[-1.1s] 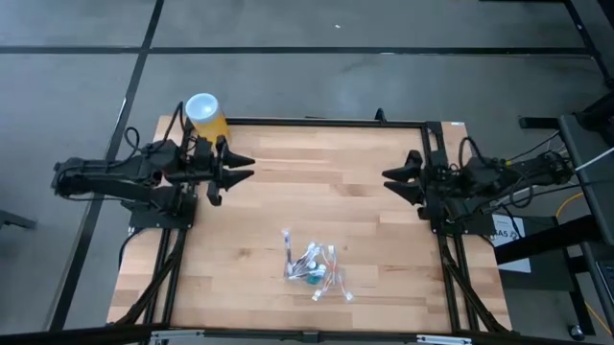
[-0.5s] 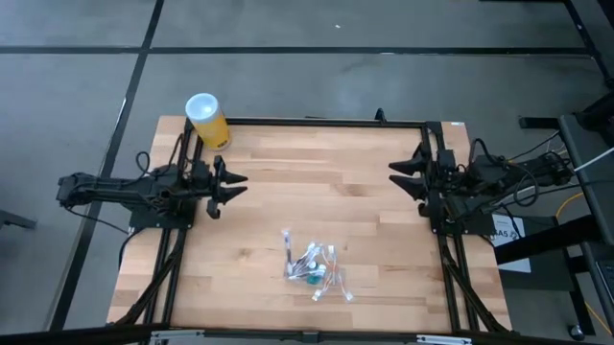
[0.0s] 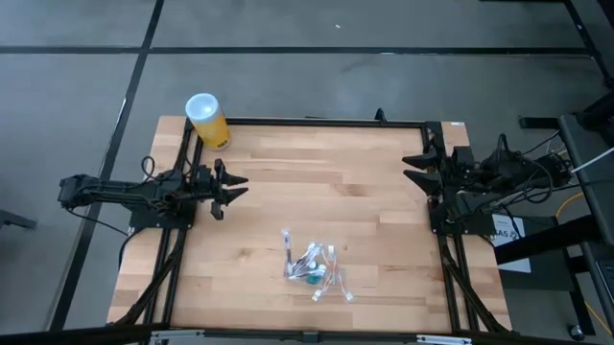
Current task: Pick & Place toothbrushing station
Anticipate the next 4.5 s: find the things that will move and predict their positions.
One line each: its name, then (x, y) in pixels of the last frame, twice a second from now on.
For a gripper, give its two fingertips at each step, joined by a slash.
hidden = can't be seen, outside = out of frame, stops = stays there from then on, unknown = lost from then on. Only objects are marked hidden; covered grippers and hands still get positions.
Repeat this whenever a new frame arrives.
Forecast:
robot's right gripper: (403, 172)/(402, 160) (402, 171)/(401, 160) (387, 198)/(384, 186) (387, 207)/(383, 196) stops

